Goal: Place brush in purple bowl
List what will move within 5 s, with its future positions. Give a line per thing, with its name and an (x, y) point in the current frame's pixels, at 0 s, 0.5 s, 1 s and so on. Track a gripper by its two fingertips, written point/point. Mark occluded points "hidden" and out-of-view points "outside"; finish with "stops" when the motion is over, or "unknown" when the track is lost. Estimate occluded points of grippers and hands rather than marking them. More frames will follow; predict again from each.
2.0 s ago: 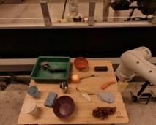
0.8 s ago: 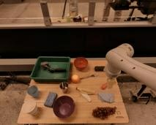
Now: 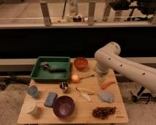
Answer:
robot's right gripper: (98, 82)/(92, 66) (92, 81)/(87, 65) (86, 79)/(81, 64) (81, 77)/(76, 62) (77, 76)/(72, 62) (73, 76)/(68, 62) (71, 75)/(65, 62) (68, 75)/(62, 62) (65, 74)/(59, 61) (61, 74)/(56, 61) (59, 73)/(55, 60)

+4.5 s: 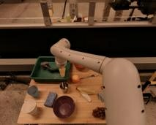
robot's right gripper: (61, 74)/(56, 61) (59, 73)/(55, 60) (57, 72)/(53, 59) (55, 72)/(52, 59) (54, 72)/(51, 59) (53, 72)/(50, 60) (52, 72)/(49, 60) (51, 72)/(49, 60) (51, 72)/(48, 60) stops

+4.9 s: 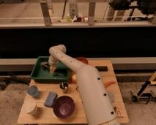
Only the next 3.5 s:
black-handled brush: (53, 69) (52, 68) (52, 67) (52, 67) (52, 66) (51, 65) (51, 65) (51, 64)
robot's right gripper: (50, 71)/(47, 59) (49, 71)/(47, 60) (49, 71)/(47, 59) (50, 71)/(49, 60) (49, 71)/(48, 62) (49, 68)/(49, 65) (50, 67)/(50, 66) (49, 64)/(49, 63)

